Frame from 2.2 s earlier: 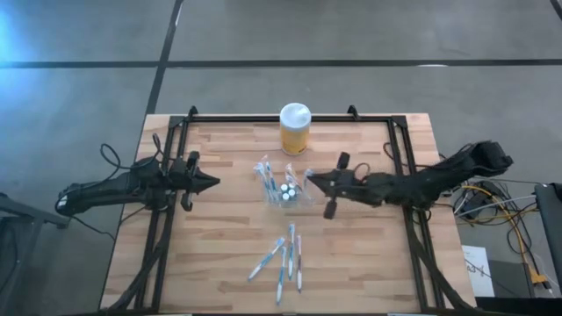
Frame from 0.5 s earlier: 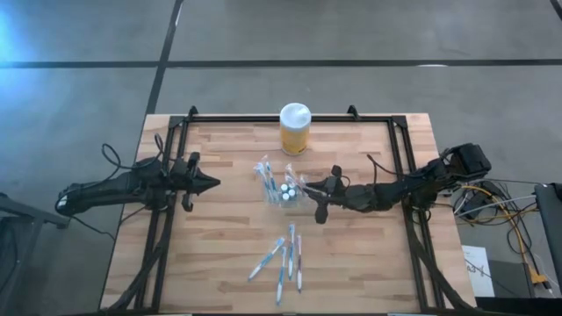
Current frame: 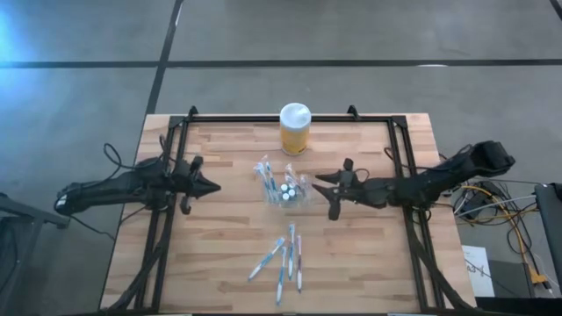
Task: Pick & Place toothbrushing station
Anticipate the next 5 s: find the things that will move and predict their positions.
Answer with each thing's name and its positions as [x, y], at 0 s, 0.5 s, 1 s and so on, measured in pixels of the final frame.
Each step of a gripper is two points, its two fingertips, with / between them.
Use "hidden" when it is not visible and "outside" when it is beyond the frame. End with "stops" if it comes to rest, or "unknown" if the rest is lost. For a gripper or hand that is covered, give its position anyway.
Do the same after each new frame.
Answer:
wrapped blue toothbrush: [266, 259] [266, 259] [266, 259] [266, 259] [266, 259] hidden hidden hidden hidden [230, 206] [214, 194]
robot's left gripper: [221, 188]/[221, 188] [233, 201]/[232, 201] [247, 232]/[247, 232] [266, 252]/[267, 259] [273, 240]/[277, 252] [272, 243]/[276, 254] [270, 247]/[270, 249] [260, 235]/[260, 235] [239, 228]/[239, 228] [230, 202]/[230, 202] [215, 188]/[215, 188]
robot's right gripper: [312, 185]/[314, 177] [325, 183]/[325, 180] [331, 179]/[331, 179] [330, 178]/[330, 178] [329, 179]/[329, 179] [329, 180]/[329, 180] [329, 180]/[329, 180] [329, 181]/[329, 181] [329, 181]/[329, 181] [328, 181]/[329, 181] [327, 186]/[327, 185]

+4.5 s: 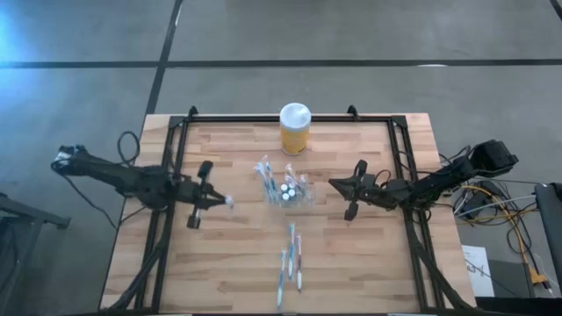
wrapped blue toothbrush: [230, 203] [213, 193] [208, 195] [214, 194] [216, 196] [209, 188] [235, 179] [261, 177] [268, 180] [270, 182] [270, 185]
robot's left gripper: [229, 200]/[229, 200] [215, 188]/[215, 188] [210, 193]/[210, 193] [213, 193]/[213, 193] [215, 195]/[215, 195] [207, 185]/[207, 185] [237, 176]/[237, 176] [257, 170]/[257, 170] [266, 174]/[266, 174] [272, 180]/[272, 180] [272, 187]/[272, 187]

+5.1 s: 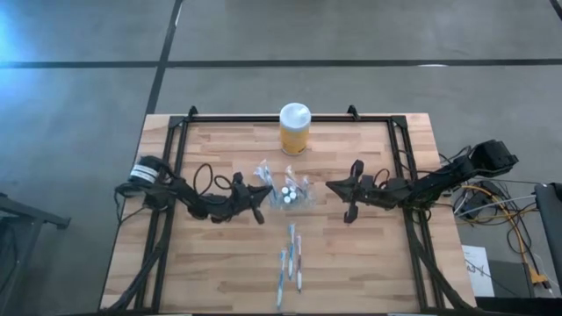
wrapped purple toothbrush: [299, 263] [299, 263] [299, 263] [299, 263] [299, 263] [299, 263] [299, 263] [297, 262] [299, 255] [304, 246] [312, 235]
robot's left gripper: [272, 187]/[273, 188] [267, 187]/[270, 192] [255, 196]/[257, 204] [238, 205]/[237, 210] [224, 213]/[224, 213] [208, 209]/[207, 210] stops
robot's right gripper: [326, 184]/[326, 183] [326, 184]/[326, 184] [323, 195]/[323, 195] [312, 227]/[312, 227] [300, 249]/[300, 248] [303, 251]/[307, 244] [300, 255]/[305, 248] [293, 255]/[299, 248] [298, 249]/[301, 243] [307, 242]/[307, 242] [308, 233]/[308, 233]

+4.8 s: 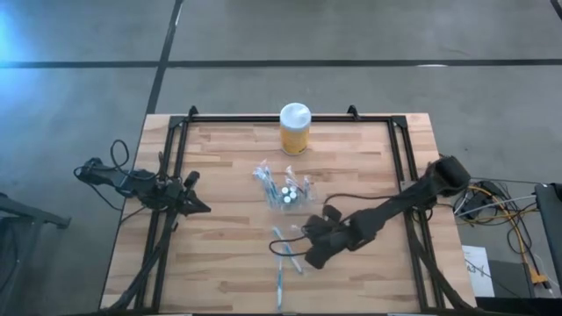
wrapped purple toothbrush: [306, 241] [321, 228] [337, 214] [360, 197] [365, 190] [359, 184] [333, 182] [313, 183] [305, 185] stops
robot's right gripper: [307, 235]/[307, 235] [316, 236]/[316, 236] [341, 213]/[341, 213] [366, 196]/[366, 196] [367, 193]/[367, 193] [368, 183]/[368, 183] [332, 181]/[332, 181] [321, 179]/[321, 179] [305, 179]/[305, 179] [299, 180]/[299, 180] [306, 183]/[306, 183]

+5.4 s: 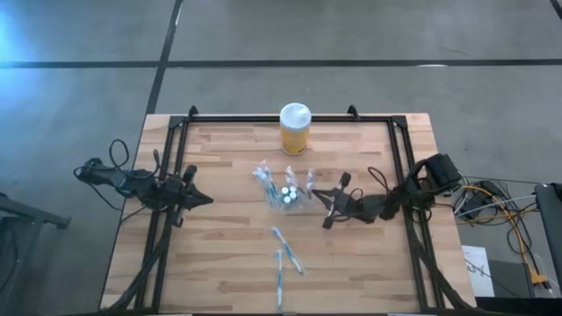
robot's right gripper: [311, 190]/[311, 190] [312, 193]/[312, 193] [312, 194]/[312, 193] [330, 201]/[331, 193] [352, 190]/[352, 189] [350, 195]/[350, 195] [339, 205]/[339, 205] [319, 245]/[319, 245] [295, 269]/[295, 268] [288, 269]/[294, 260] [292, 268]/[297, 261]

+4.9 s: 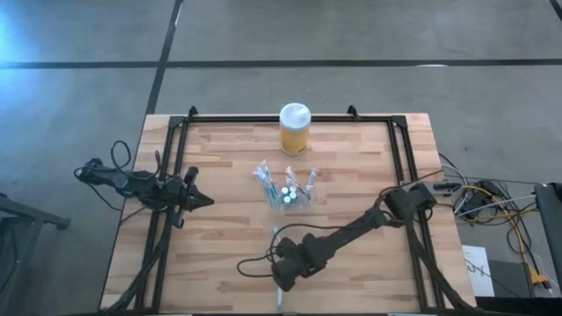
wrapped blue toothbrush: [284, 252] [283, 255] [265, 258] [254, 260] [268, 255] [272, 242] [274, 226] [277, 211] stops
robot's left gripper: [214, 202]/[213, 204] [214, 202]/[213, 204] [214, 202]/[213, 203] [213, 202]/[213, 203] [213, 202]/[213, 203] [217, 202]/[216, 204] [227, 200]/[224, 213] [247, 198]/[244, 216] [261, 192]/[261, 211] [270, 192]/[270, 212] [272, 201]/[271, 212]
robot's right gripper: [290, 269]/[296, 261] [298, 263]/[298, 262] [292, 258]/[292, 257] [265, 255]/[265, 254] [268, 257]/[268, 256] [281, 227]/[281, 226] [277, 218]/[277, 217] [274, 213]/[274, 212] stops

